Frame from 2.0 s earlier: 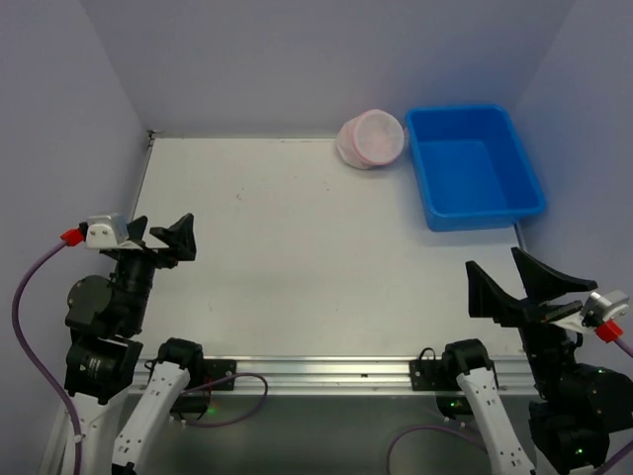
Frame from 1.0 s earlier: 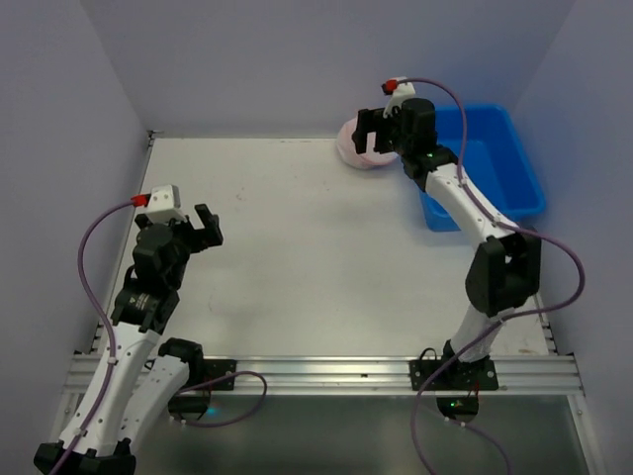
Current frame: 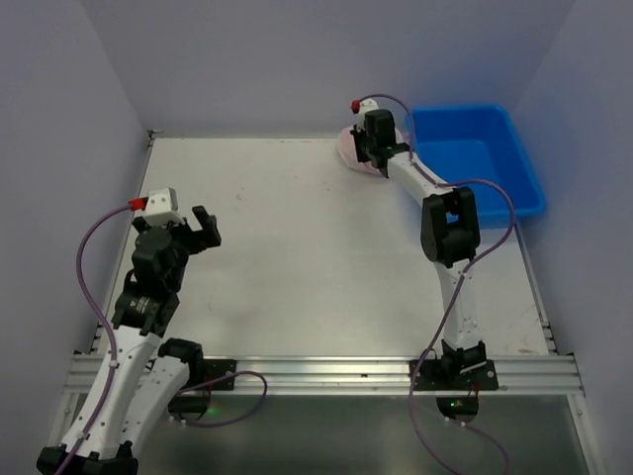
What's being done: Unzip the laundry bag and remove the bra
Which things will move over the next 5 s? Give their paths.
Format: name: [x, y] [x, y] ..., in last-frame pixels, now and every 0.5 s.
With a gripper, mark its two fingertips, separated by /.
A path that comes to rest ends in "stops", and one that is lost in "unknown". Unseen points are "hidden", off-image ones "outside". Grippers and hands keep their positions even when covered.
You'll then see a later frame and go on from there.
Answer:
white mesh laundry bag with pink trim: [370, 147] [326, 216] [287, 276] [288, 275] [289, 273] [296, 264] [301, 274] [301, 266] [306, 247] stops
pink bra: [370, 147] [326, 216] [287, 276] [289, 274] [290, 272] [297, 263] [301, 273] [301, 265] [306, 247] stops
robot's left gripper: [175, 223]/[213, 216] [203, 231]/[237, 227] [224, 253]/[253, 248] [231, 258]/[258, 252] [230, 262]/[257, 256] [232, 262]/[258, 254] [259, 275]/[279, 264] [278, 283]/[284, 278] [285, 245]/[286, 245] [290, 251]/[290, 251] [268, 245]/[296, 243]
robot's right gripper: [360, 148]/[360, 148] [320, 210]/[320, 210] [274, 289]/[298, 272] [318, 241]/[341, 232] [307, 259]/[311, 257] [328, 250]/[328, 250] [321, 276]/[321, 276] [318, 272]/[319, 272] [331, 268]/[357, 269] [320, 243]/[341, 238] [325, 244]/[325, 244]

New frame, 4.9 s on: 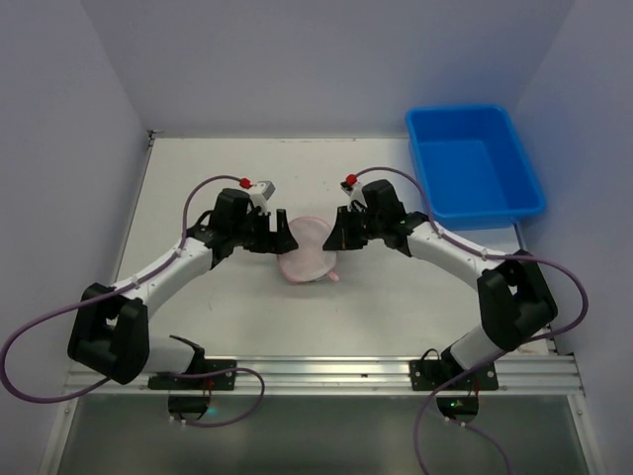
white mesh laundry bag with pink trim: [307, 250] [313, 248] [314, 251] [315, 252] [315, 251] [314, 251] [314, 252] [315, 254] [317, 252] [320, 247] [319, 245]
pink bra: [307, 249] [313, 244] [314, 246] [315, 245] [316, 244] [315, 244] [315, 245] [315, 247] [317, 246] [320, 243] [319, 241]
robot's left gripper: [273, 244]/[297, 245] [281, 270]/[303, 260] [299, 268]/[310, 259] [305, 258]/[305, 258] [305, 256]/[305, 256] [304, 256]/[304, 256] [304, 256]/[304, 256] [297, 259]/[297, 259] [300, 240]/[304, 238] [271, 242]/[296, 230] [300, 249]/[300, 249]
robot's right gripper: [325, 247]/[325, 247] [331, 246]/[331, 246] [330, 248]/[330, 248] [338, 244]/[354, 248] [319, 275]/[328, 272] [318, 282]/[325, 281] [316, 276]/[322, 275] [343, 269]/[343, 269] [340, 273]/[340, 273] [300, 265]/[300, 265] [302, 267]/[302, 267]

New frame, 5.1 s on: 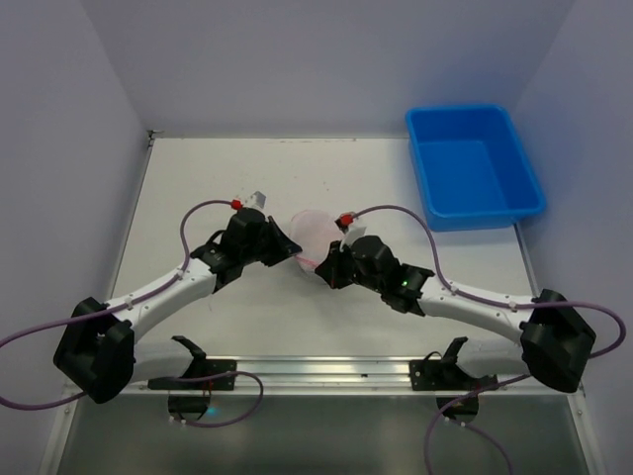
white mesh laundry bag with pink trim: [318, 244] [322, 240] [320, 250] [318, 253] [314, 249] [311, 245] [314, 248] [316, 248] [315, 246] [312, 256] [310, 257]
pink bra: [318, 240] [322, 236] [320, 248] [318, 253] [314, 249] [311, 243] [314, 247] [316, 247] [316, 245] [312, 255] [310, 255]
robot's left gripper: [299, 248]/[299, 248] [296, 236]/[298, 236] [281, 221]/[308, 210] [288, 243]/[294, 240] [292, 241]/[292, 241] [294, 203]/[308, 198] [270, 236]/[292, 226] [294, 239]/[294, 239] [292, 250]/[292, 250] [265, 257]/[282, 250] [266, 261]/[278, 255]
robot's right gripper: [317, 268]/[317, 268] [354, 254]/[354, 254] [294, 256]/[294, 256] [289, 259]/[289, 259] [350, 259]/[350, 259] [321, 267]/[321, 267] [291, 257]/[291, 257] [294, 263]/[294, 263] [348, 267]/[348, 267] [331, 253]/[356, 244] [324, 259]/[348, 254]

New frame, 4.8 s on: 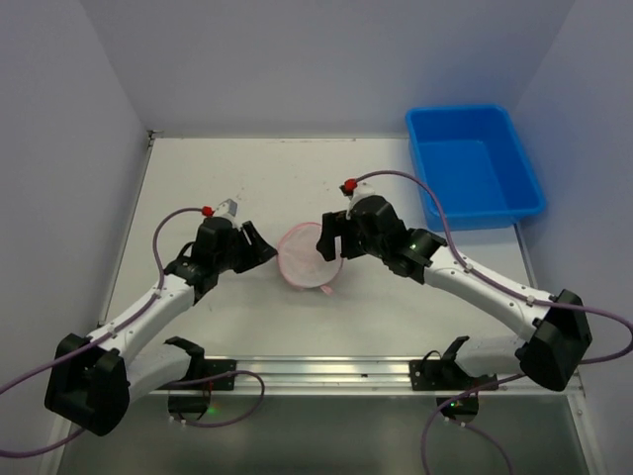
white mesh laundry bag with pink trim: [311, 257] [310, 255] [310, 255] [307, 271] [298, 287] [299, 291] [301, 291] [304, 292] [300, 286] [293, 282] [294, 282]
pink bra: [311, 255] [310, 254] [310, 254] [315, 263] [316, 269] [318, 271] [321, 272] [324, 273] [321, 269] [316, 264] [315, 262]
robot's left gripper: [261, 258]/[276, 251] [269, 265]/[280, 260] [271, 270]/[281, 266] [279, 260]/[287, 256] [290, 249]/[295, 247] [292, 233]/[300, 230] [276, 258]/[291, 253] [293, 270]/[304, 267] [300, 256]/[300, 256] [295, 257]/[295, 257] [293, 259]/[293, 259]
robot's right gripper: [319, 245]/[345, 239] [332, 254]/[342, 252] [335, 246]/[335, 246] [329, 276]/[330, 274] [325, 310]/[327, 289] [316, 259]/[335, 244] [327, 259]/[347, 253] [343, 264]/[362, 262] [319, 255]/[339, 243] [300, 269]/[318, 252] [298, 271]/[320, 253]

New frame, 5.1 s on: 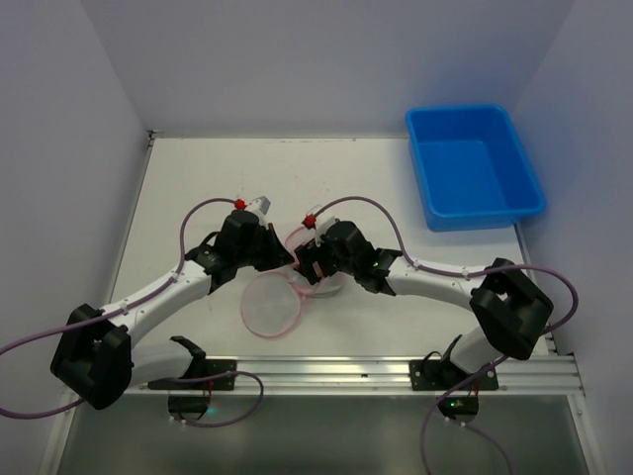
white mesh laundry bag with pink trim: [294, 282] [300, 281] [300, 285] [301, 283] [307, 281] stops
pink bra: [315, 261] [315, 256] [315, 255] [311, 248] [315, 215] [397, 130] [453, 141] [468, 167] stops
robot's left gripper: [293, 259]/[293, 259] [292, 259]/[295, 258] [288, 258]/[298, 256] [276, 256]/[286, 253] [253, 254]/[279, 246] [232, 227]/[263, 220] [222, 236]/[253, 230] [217, 240]/[247, 233] stops
robot's right gripper: [301, 267]/[324, 249] [312, 259]/[313, 258] [315, 253]/[315, 253] [324, 232]/[324, 232] [321, 207]/[321, 207] [438, 113]/[438, 113] [471, 121]/[471, 121] [461, 131]/[482, 138] [386, 125]/[415, 122] [293, 238]/[311, 222] [305, 262]/[316, 253]

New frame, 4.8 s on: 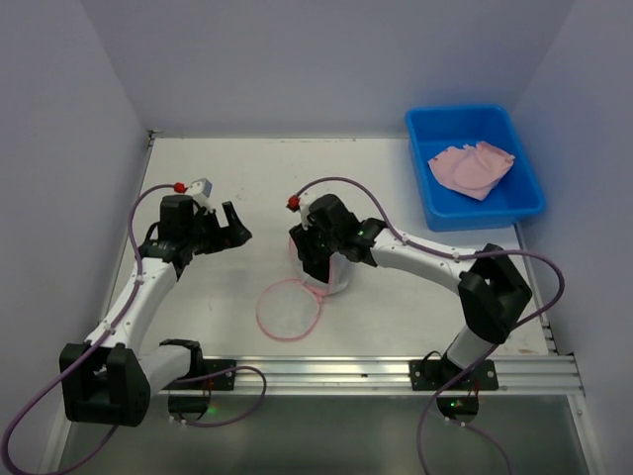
white mesh laundry bag with pink trim: [307, 281] [307, 283] [307, 286] [309, 292] [312, 297] [313, 296] [313, 296] [310, 296] [310, 287] stops
black bra: [318, 261] [318, 261] [320, 264] [322, 269] [319, 261] [310, 236] [312, 193] [443, 175] [455, 188] [449, 192] [449, 192]
robot's left gripper: [221, 242]/[250, 235] [228, 243]/[255, 236] [262, 262]/[285, 255] [282, 260]/[303, 254] [297, 264]/[299, 264] [295, 265]/[295, 265] [293, 265]/[293, 265] [287, 267]/[287, 267] [292, 248]/[300, 247] [266, 248]/[292, 243] [266, 307]/[279, 303]
robot's right gripper: [300, 256]/[311, 247] [306, 265]/[324, 252] [313, 271]/[320, 266] [319, 276]/[319, 276] [315, 273]/[315, 273] [318, 260]/[318, 260] [325, 181]/[325, 181] [465, 145]/[465, 145] [446, 170]/[467, 175] [350, 189]/[381, 180] [306, 257]/[332, 243]

